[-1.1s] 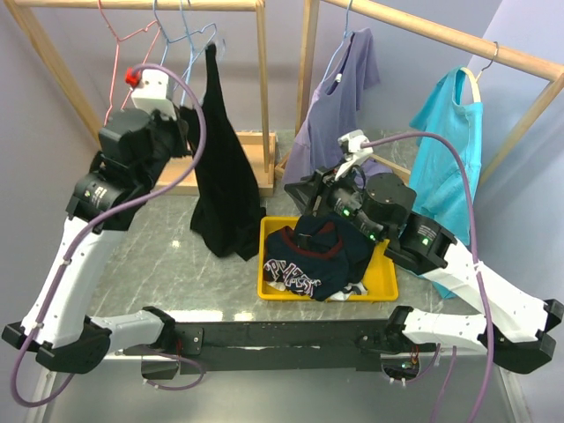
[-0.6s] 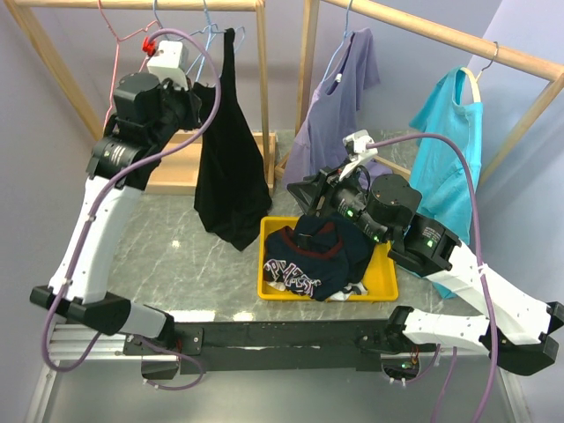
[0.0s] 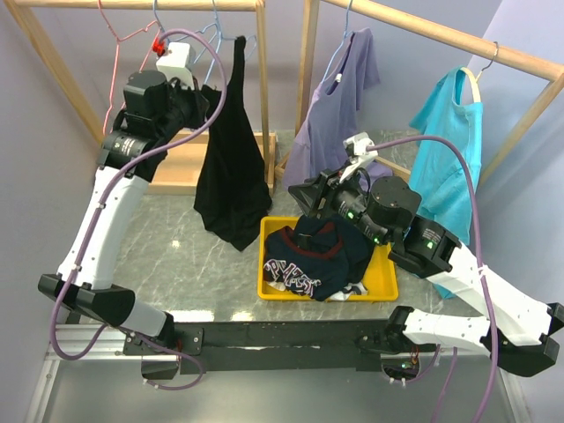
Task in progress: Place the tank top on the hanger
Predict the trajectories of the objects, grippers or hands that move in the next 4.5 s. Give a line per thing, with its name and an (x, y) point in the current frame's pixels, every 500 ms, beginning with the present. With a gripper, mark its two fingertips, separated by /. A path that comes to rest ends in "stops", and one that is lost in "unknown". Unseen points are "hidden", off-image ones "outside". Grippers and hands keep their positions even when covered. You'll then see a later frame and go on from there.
black tank top: (231, 168) (232, 171) (232, 171) (232, 170) (233, 169) (233, 164) (229, 141) (227, 124) (231, 120) (233, 125)
robot's left gripper: (206, 103)/(207, 103) (199, 106)/(211, 108) (176, 102)/(212, 106) (173, 186)/(202, 185) (209, 227)/(235, 217) (227, 218)/(244, 214) (232, 188)/(232, 188) (229, 136)/(229, 136) (222, 168)/(247, 162) (236, 199)/(265, 194)
robot's right gripper: (290, 187)/(306, 181) (289, 191)/(305, 185) (287, 195)/(304, 188) (286, 209)/(306, 200) (284, 211)/(306, 202) (285, 213)/(307, 204) (284, 213)/(307, 204) (281, 208)/(304, 199) (278, 213)/(301, 203) (281, 226)/(306, 215)

